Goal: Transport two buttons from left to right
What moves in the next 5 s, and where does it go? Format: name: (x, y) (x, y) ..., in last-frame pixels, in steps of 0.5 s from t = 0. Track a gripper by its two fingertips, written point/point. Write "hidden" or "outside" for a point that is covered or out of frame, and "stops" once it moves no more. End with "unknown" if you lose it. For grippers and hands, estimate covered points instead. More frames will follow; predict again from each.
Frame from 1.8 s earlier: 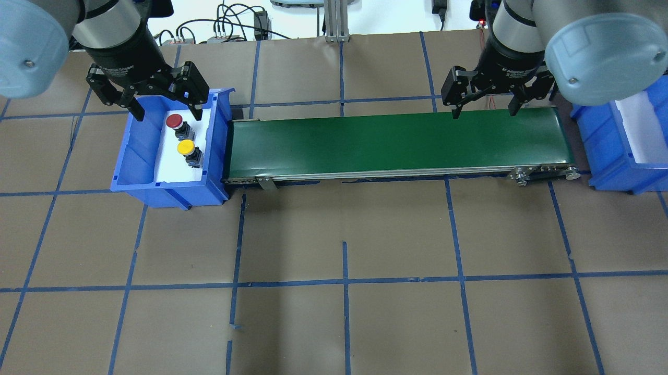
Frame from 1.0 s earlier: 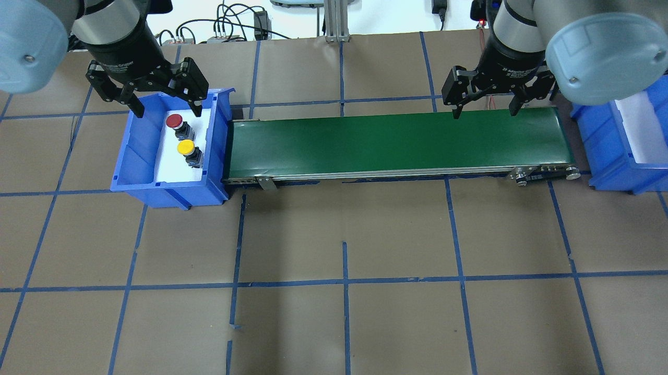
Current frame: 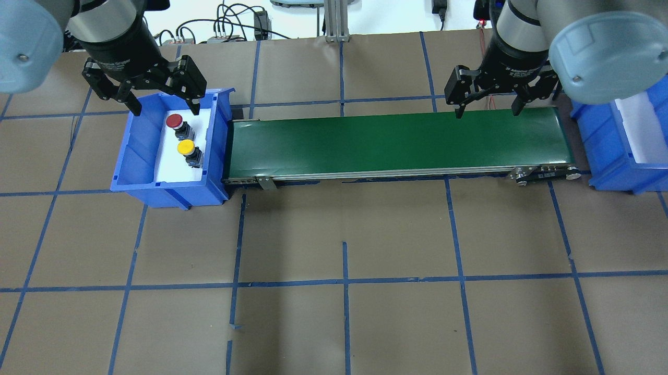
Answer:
yellow push button: (189, 153) (189, 153) (189, 153) (189, 153) (189, 153) (189, 153) (185, 148) (176, 138) (167, 128) (168, 113) (226, 108)
robot's left gripper: (142, 111)/(195, 110) (138, 110)/(190, 108) (129, 110)/(173, 109) (142, 126)/(180, 123) (152, 138)/(188, 137) (160, 143)/(195, 142) (166, 150)/(195, 148) (174, 151)/(192, 150) (170, 140)/(186, 139) (154, 111)/(172, 112) (216, 101)/(232, 108)

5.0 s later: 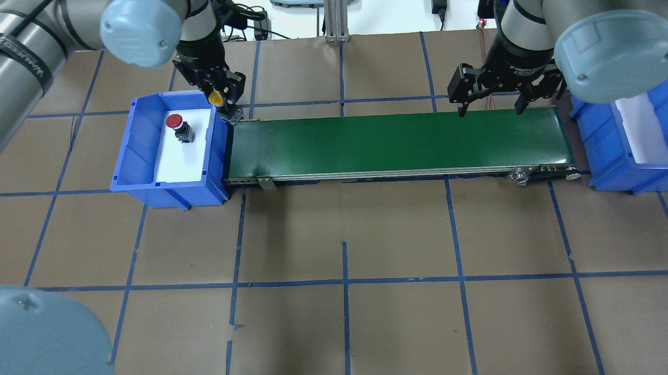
yellow push button: (224, 107) (257, 121) (268, 131) (273, 135) (279, 134) (284, 133) (290, 132) (295, 132) (301, 132) (306, 132) (311, 132)
robot's left gripper: (213, 101)/(229, 107) (250, 110)/(261, 121) (260, 119)/(268, 132) (264, 117)/(273, 133) (240, 90)/(261, 118) (175, 86)/(208, 102) (142, 105)/(177, 108) (148, 125)/(182, 121) (167, 130)/(197, 126) (171, 129)/(196, 125) (173, 129)/(187, 127)

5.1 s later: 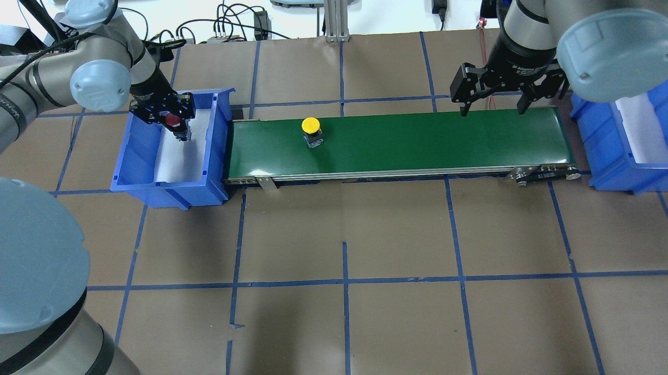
yellow push button: (312, 132) (318, 131) (322, 131) (328, 131) (334, 131) (340, 131) (346, 131) (351, 130) (355, 130) (360, 130) (366, 130)
red push button: (177, 126) (170, 109) (206, 102) (240, 108) (258, 121) (265, 128) (270, 133) (275, 136) (279, 136) (283, 135) (289, 135)
robot's left gripper: (172, 128)/(186, 126) (164, 111)/(178, 109) (191, 97)/(206, 97) (240, 106)/(254, 111) (252, 117)/(262, 125) (260, 127)/(268, 137) (265, 134)/(273, 144) (261, 118)/(277, 139) (238, 97)/(265, 120) (145, 78)/(191, 96) (107, 106)/(164, 109)

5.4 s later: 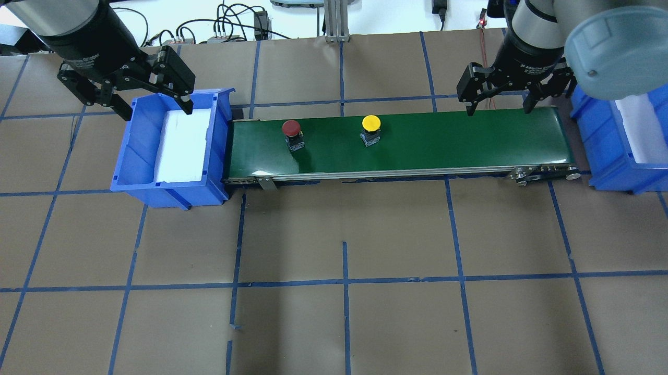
yellow push button: (371, 129) (375, 129) (380, 129) (387, 128) (392, 128) (399, 128) (405, 128) (411, 128) (417, 127) (424, 127) (430, 127)
red push button: (293, 134) (298, 134) (303, 134) (309, 134) (314, 133) (321, 133) (327, 133) (333, 133) (339, 132) (345, 132) (351, 132)
robot's left gripper: (133, 116)/(188, 110) (136, 112)/(192, 105) (131, 109)/(187, 102) (129, 111)/(185, 104) (135, 121)/(191, 115) (156, 129)/(211, 124) (157, 133)/(211, 129) (143, 140)/(199, 135) stops
robot's right gripper: (471, 112)/(523, 110) (488, 111)/(538, 105) (514, 112)/(557, 94) (525, 115)/(555, 87) (540, 121)/(558, 87) (556, 123)/(563, 87) (556, 128)/(558, 93) (553, 125)/(548, 90) (550, 129)/(540, 94) stops

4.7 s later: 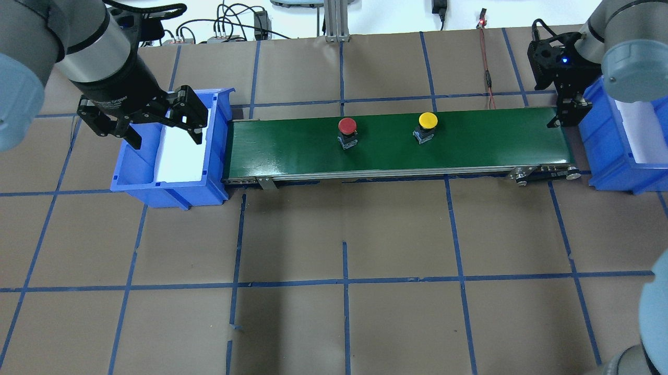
yellow push button: (426, 127) (432, 127) (438, 126) (444, 126) (450, 125) (456, 125) (462, 125) (468, 124) (474, 124) (481, 124) (487, 124)
red push button: (348, 132) (354, 132) (358, 131) (365, 131) (371, 131) (377, 131) (383, 131) (389, 130) (395, 130) (402, 130) (407, 129)

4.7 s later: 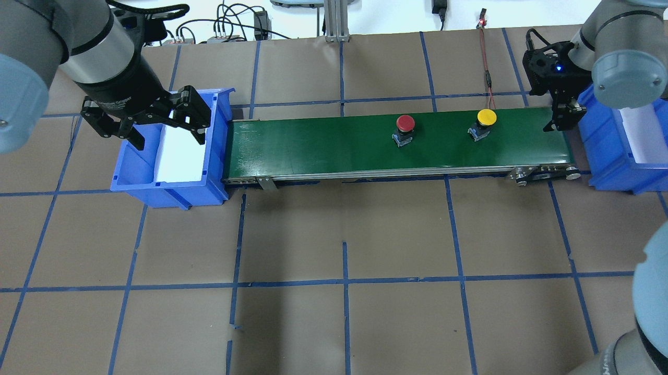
yellow push button: (483, 124) (489, 124) (495, 123) (501, 123) (507, 122) (513, 122) (518, 122) (524, 122) (529, 121) (535, 118) (569, 102)
red push button: (404, 129) (410, 129) (416, 128) (421, 128) (427, 128) (434, 128) (439, 127) (444, 127) (451, 127) (456, 127) (461, 126)
robot's right gripper: (546, 129)/(534, 96) (546, 128)/(534, 95) (544, 129)/(533, 95) (543, 129)/(532, 95) (539, 133)/(527, 100) (539, 135)/(527, 102) (538, 135)/(526, 103) (537, 136)/(525, 104) (536, 137)/(524, 105) (533, 131)/(526, 113) (552, 112)/(548, 99)

